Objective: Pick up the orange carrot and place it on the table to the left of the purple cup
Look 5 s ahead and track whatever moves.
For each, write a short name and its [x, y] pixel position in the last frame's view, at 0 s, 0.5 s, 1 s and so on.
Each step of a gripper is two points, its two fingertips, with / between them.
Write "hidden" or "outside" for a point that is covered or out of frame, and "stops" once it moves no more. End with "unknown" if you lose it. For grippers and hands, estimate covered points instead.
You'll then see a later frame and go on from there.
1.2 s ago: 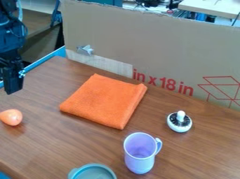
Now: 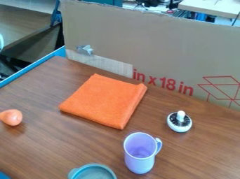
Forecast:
orange carrot: [9, 117] [9, 117] [9, 117] [9, 118] [7, 118] [9, 119] [29, 129] [49, 139] [63, 153] [67, 153] [66, 147]
black robot gripper: outside outside outside [0, 125]/[8, 109] [3, 127]/[11, 114] [11, 129]/[18, 118] [35, 140]/[35, 127] [59, 150]/[53, 136] [73, 164]/[66, 149] [77, 162]/[69, 148] [77, 155]/[67, 141]

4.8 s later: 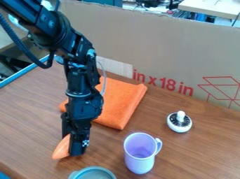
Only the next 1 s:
orange carrot: [66, 146] [66, 149] [68, 151]
black robot gripper: [76, 154]/[68, 141] [77, 156]/[67, 141] [76, 150]/[64, 135]

